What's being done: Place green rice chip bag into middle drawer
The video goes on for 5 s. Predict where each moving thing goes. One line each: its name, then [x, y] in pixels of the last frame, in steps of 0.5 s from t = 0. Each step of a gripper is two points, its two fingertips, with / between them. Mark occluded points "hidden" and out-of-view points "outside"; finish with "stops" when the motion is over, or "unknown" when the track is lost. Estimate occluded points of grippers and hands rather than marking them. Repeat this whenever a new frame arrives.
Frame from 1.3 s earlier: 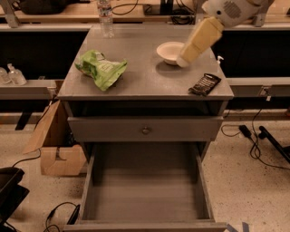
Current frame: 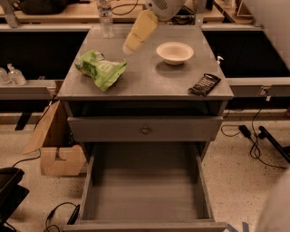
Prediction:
green rice chip bag: [101, 69] [101, 69] [101, 69] [101, 69] [101, 69] [100, 70] [98, 69] [98, 68] [100, 64] [103, 58] [119, 74]
robot gripper: [126, 51]/[143, 19] [101, 54]/[118, 27] [78, 62]/[98, 38] [75, 69]/[95, 46] [76, 76]/[95, 55] [80, 81]/[95, 63] [84, 79]/[93, 67] [87, 76]/[92, 67] [90, 72]/[94, 64] [94, 67]/[98, 58] [110, 82]/[113, 73]

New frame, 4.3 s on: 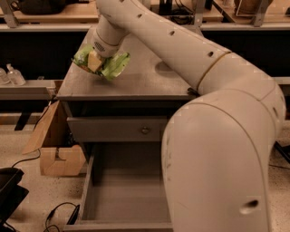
green rice chip bag: [101, 62] [112, 64] [133, 93] [152, 117] [168, 131] [161, 145] [155, 169] [155, 178] [156, 180] [155, 181] [158, 191]
robot gripper: [92, 70]/[96, 62] [103, 73]/[107, 64] [123, 100]/[126, 91] [142, 124]/[145, 113] [159, 139]/[162, 126] [153, 152]/[156, 141] [147, 176]/[150, 166] [149, 183]/[151, 174] [149, 185]/[151, 177] [148, 186]/[150, 177] [146, 191]/[152, 174]

